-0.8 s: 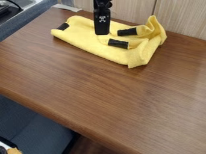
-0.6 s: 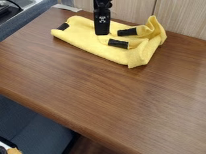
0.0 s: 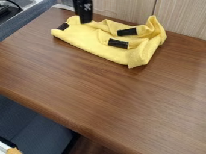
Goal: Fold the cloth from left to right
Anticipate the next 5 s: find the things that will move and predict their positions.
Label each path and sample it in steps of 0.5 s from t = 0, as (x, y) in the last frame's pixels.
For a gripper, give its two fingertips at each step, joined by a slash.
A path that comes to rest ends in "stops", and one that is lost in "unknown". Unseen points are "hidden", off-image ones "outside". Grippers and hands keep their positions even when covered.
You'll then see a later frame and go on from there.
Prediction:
yellow cloth with black tabs: (113, 40) (113, 40) (113, 40) (114, 40) (112, 39) (109, 36) (119, 38) (130, 41) (133, 42) stops
black robot gripper: (80, 17)/(86, 22) (56, 15)/(67, 20) (53, 26)/(66, 31) (57, 30)/(65, 33) (58, 29)/(63, 31) (62, 17)/(66, 19) (94, 9)/(97, 11) (129, 30)/(131, 32) (133, 45)/(137, 47) (133, 49)/(144, 56) (131, 47)/(145, 55)

